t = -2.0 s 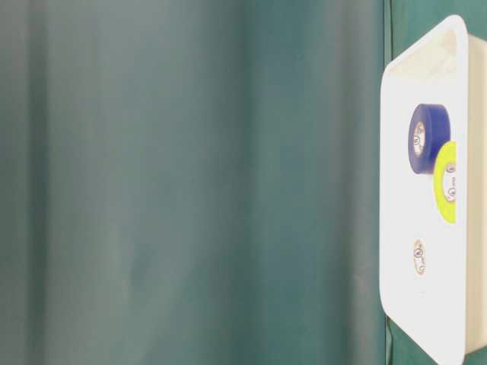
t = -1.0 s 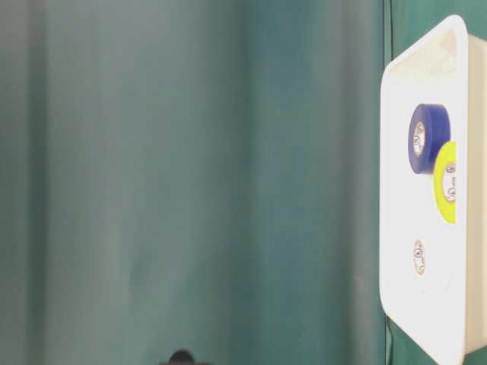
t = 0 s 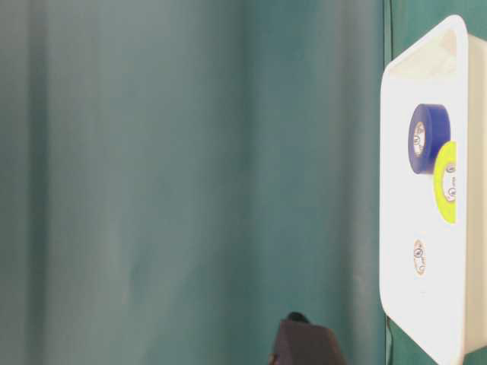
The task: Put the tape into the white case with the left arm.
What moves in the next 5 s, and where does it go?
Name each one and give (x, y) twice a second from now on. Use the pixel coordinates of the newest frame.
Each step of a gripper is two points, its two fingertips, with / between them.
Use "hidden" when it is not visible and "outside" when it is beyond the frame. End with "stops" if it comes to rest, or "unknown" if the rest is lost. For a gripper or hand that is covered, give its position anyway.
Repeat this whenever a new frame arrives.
red tape roll: hidden hidden hidden hidden (464, 363) (414, 318) (403, 288) (457, 269) stops
black robot gripper: outside outside outside outside outside (427, 327)/(449, 345) (415, 287)/(435, 301) (400, 270)/(435, 287) (406, 278)/(448, 298) outside outside

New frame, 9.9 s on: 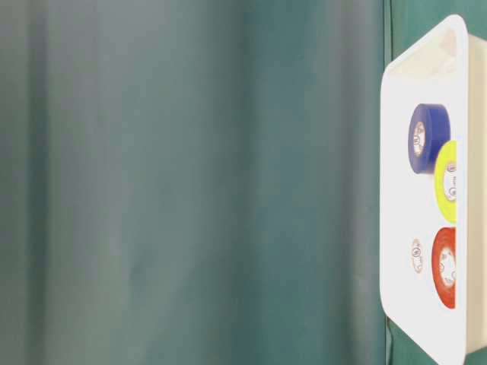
teal tape roll: hidden hidden hidden hidden hidden hidden hidden (387, 332) (384, 237) (381, 140) (396, 110)
black robot gripper: outside outside outside outside outside outside outside (384, 320)/(397, 332) (384, 231)/(395, 238) (386, 139)/(393, 140) (385, 115)/(393, 115)

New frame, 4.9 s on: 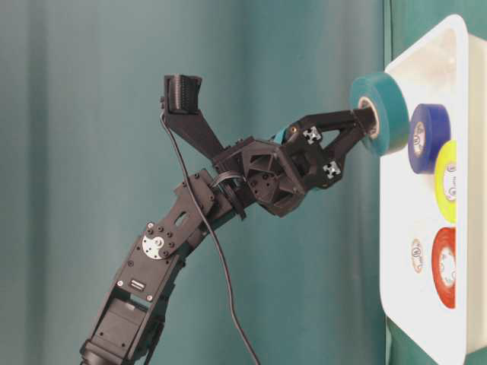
teal tape roll: (380, 114) (440, 98) (454, 104) stops
black robot gripper: (387, 116)/(393, 115) (379, 115)/(394, 115) (363, 181)/(379, 183) outside outside outside outside outside outside outside outside

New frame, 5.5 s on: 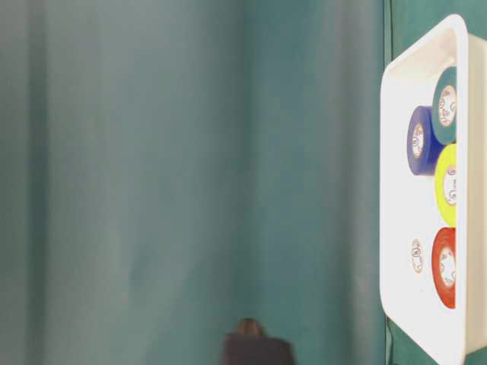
black tape roll: hidden hidden hidden hidden hidden hidden (387, 342) (361, 321) (353, 265) (349, 220) (362, 195)
black robot gripper: outside outside outside outside outside outside (385, 330)/(397, 341) (360, 310)/(371, 319) (355, 259)/(364, 264) (353, 217)/(359, 220) (351, 194)/(360, 195)

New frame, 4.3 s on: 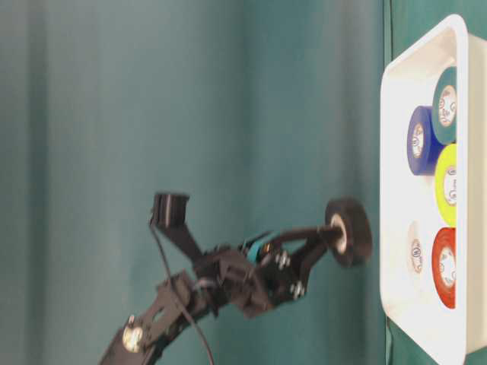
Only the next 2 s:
black tape roll: (348, 232) (350, 202) (400, 195) (413, 195) (413, 195)
black robot gripper: (352, 228)/(359, 232) (353, 200)/(360, 202) (345, 195)/(359, 197) (341, 204)/(358, 206) (327, 273)/(354, 283)

